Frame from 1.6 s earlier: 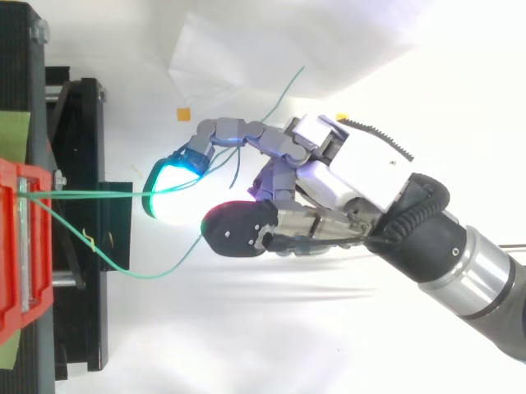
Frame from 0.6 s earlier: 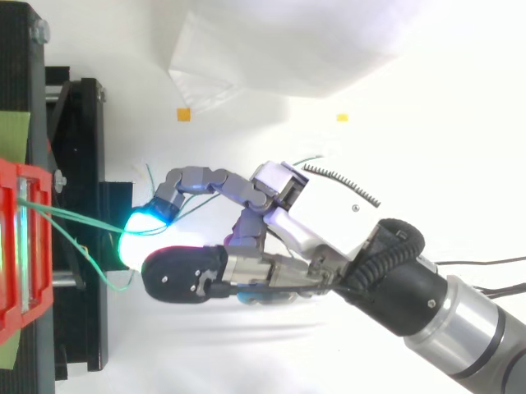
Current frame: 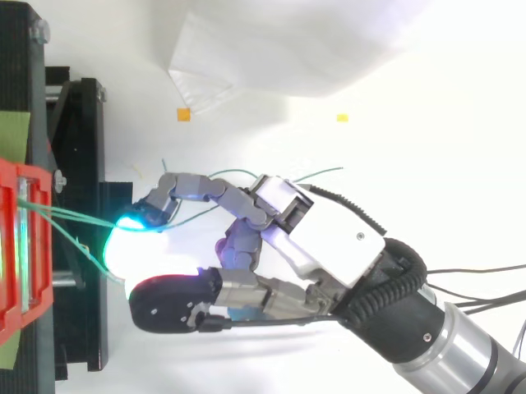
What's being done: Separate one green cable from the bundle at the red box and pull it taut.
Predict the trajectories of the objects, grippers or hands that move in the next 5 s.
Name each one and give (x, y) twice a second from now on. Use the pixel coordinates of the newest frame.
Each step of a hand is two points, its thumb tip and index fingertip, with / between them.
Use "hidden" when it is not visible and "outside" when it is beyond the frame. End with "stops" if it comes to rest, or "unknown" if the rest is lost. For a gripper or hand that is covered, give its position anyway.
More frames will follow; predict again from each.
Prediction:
green cable: (119, 250) (107, 259) (104, 260) (114, 269) (109, 308) (95, 357) (99, 361) (101, 336) (103, 313) (106, 300) (108, 303)
green cable: (186, 214) (167, 218) (148, 231) (134, 279) (123, 328) (118, 351) (119, 346) (141, 296) (158, 251) (160, 232) (161, 232)
green cable: (157, 211) (149, 221) (141, 238) (131, 282) (118, 329) (112, 356) (111, 351) (132, 305) (150, 264) (155, 244) (157, 245)
robot hand with glowing fingertips: (133, 295)/(121, 268) (110, 299)/(102, 275) (85, 321)/(79, 297) (81, 371)/(66, 355) (95, 392)/(67, 392) (111, 385)/(85, 392) (126, 349)/(97, 392) (146, 305)/(123, 347) (167, 261)/(147, 303) (187, 223)/(162, 272) (192, 219)/(165, 272)

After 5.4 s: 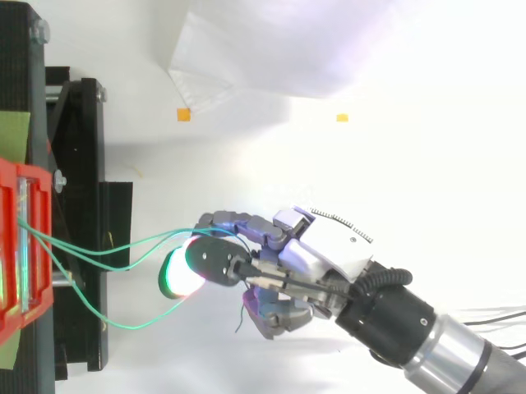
green cable: (108, 308) (107, 320) (105, 263) (105, 269) (104, 270) (102, 270) (99, 276) (95, 284) (95, 283) (98, 276) (97, 277)
green cable: (163, 237) (161, 248) (159, 230) (158, 227) (157, 228) (160, 227) (165, 239) (162, 255) (168, 248) stops
green cable: (159, 249) (158, 259) (160, 232) (159, 228) (160, 228) (166, 228) (168, 236) (167, 254) (175, 251) (180, 249) (178, 253)
robot hand with glowing fingertips: (187, 252)/(177, 287) (191, 284)/(181, 309) (203, 288)/(207, 291) (204, 292)/(207, 284) (206, 300)/(202, 282) (215, 306)/(208, 277) (220, 325)/(218, 289) (210, 365)/(201, 329) (214, 386)/(213, 354) (226, 383)/(230, 344) (226, 392)/(227, 351)

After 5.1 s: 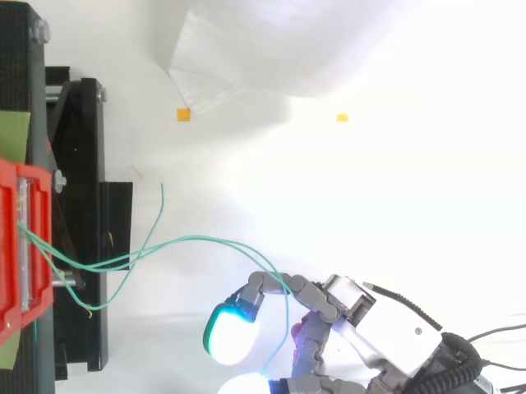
green cable: (170, 249) (169, 249) (165, 251) (157, 257) (156, 258) (150, 268) (149, 268) (147, 268) (146, 268) (147, 268) (155, 263)
green cable: (177, 254) (175, 254) (172, 254) (169, 255) (169, 254) (166, 250) (166, 254) (165, 259) (165, 259) (164, 246) (164, 244)
robot hand with glowing fingertips: (225, 392)/(226, 354) (226, 392)/(217, 346) (226, 392)/(215, 343) (227, 392)/(221, 351) (222, 392)/(206, 335) (224, 392)/(205, 336) (222, 392)/(203, 340) (220, 392)/(202, 345) (219, 392)/(198, 345) (225, 388)/(196, 325) (253, 361)/(228, 299)

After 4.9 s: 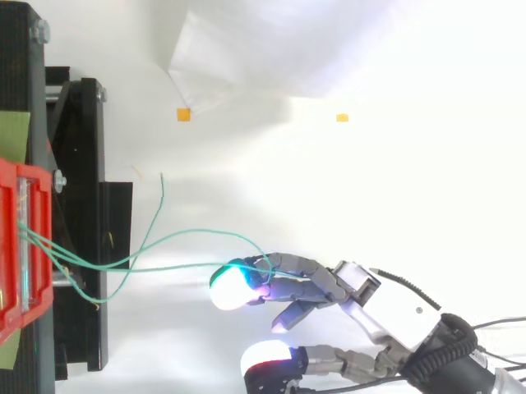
green cable: (100, 271) (101, 267) (101, 264) (102, 262) (102, 260) (103, 258) (103, 256) (104, 255) stops
green cable: (156, 268) (152, 242) (155, 232) (162, 220) (162, 216) (159, 213) (157, 211) (155, 209) (154, 208) (154, 208) (150, 195)
green cable: (164, 243) (162, 247) (164, 244) (178, 236) (176, 228) (170, 219) (164, 210) (161, 207) (159, 206) (159, 206) (159, 195)
robot hand with glowing fingertips: (248, 364)/(224, 300) (272, 351)/(242, 299) (277, 355)/(240, 302) (288, 350)/(226, 307) (280, 338)/(224, 303) (267, 326)/(226, 296) (254, 314)/(227, 289) (254, 290)/(236, 266) (257, 263)/(246, 239) (253, 222)/(242, 214) (244, 189)/(233, 185)

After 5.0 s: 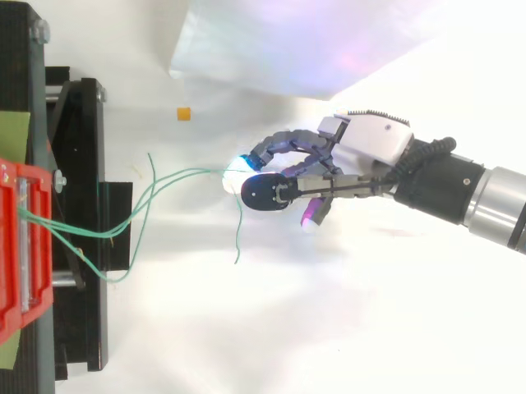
green cable: (104, 252) (104, 252) (104, 252) (104, 252) (104, 252) (104, 252) (104, 255) (102, 268) (100, 281) (99, 292) (100, 295)
green cable: (150, 195) (151, 201) (153, 204) (153, 204) (153, 204) (153, 204) (153, 210) (151, 241) (149, 271) (148, 295) (147, 292)
green cable: (159, 195) (159, 196) (159, 199) (159, 199) (159, 199) (159, 199) (158, 205) (154, 235) (151, 264) (148, 285) (151, 275)
robot hand with glowing fingertips: (244, 189)/(233, 185) (236, 182)/(224, 172) (214, 146)/(202, 126) (189, 107)/(171, 73) (157, 120)/(133, 67) (150, 193)/(120, 129) (143, 259)/(109, 186) (137, 305)/(101, 227) (132, 351)/(94, 267) (126, 386)/(87, 298) (121, 378)/(82, 291)

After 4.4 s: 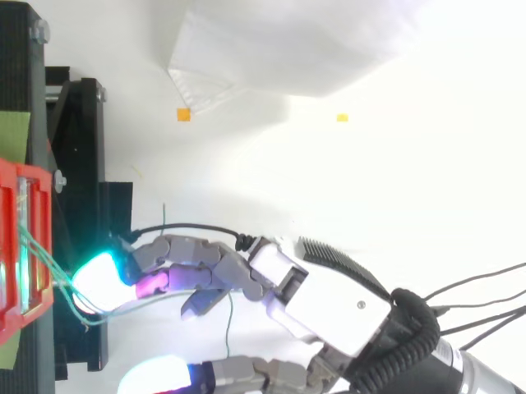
green cable: (99, 291) (100, 294) (101, 297) (89, 309) (70, 336) (70, 364) (79, 371) (103, 346) (127, 320) (134, 286) (133, 285)
green cable: (148, 295) (147, 293) (147, 290) (133, 299) (115, 327) (121, 354) (129, 357) (138, 324) (148, 291) (148, 270) (145, 287)
green cable: (148, 287) (151, 277) (154, 267) (144, 269) (132, 292) (142, 321) (151, 330) (158, 309) (165, 288) (161, 266) (163, 273)
robot hand with glowing fingertips: (127, 387)/(88, 300) (122, 379)/(83, 293) (117, 371)/(78, 286) (100, 374)/(60, 298) (84, 387)/(46, 336) (96, 392)/(70, 370) (114, 384)/(93, 378) (141, 360)/(116, 350) (168, 335)/(140, 321) (178, 324)/(176, 311) (178, 344)/(179, 298)

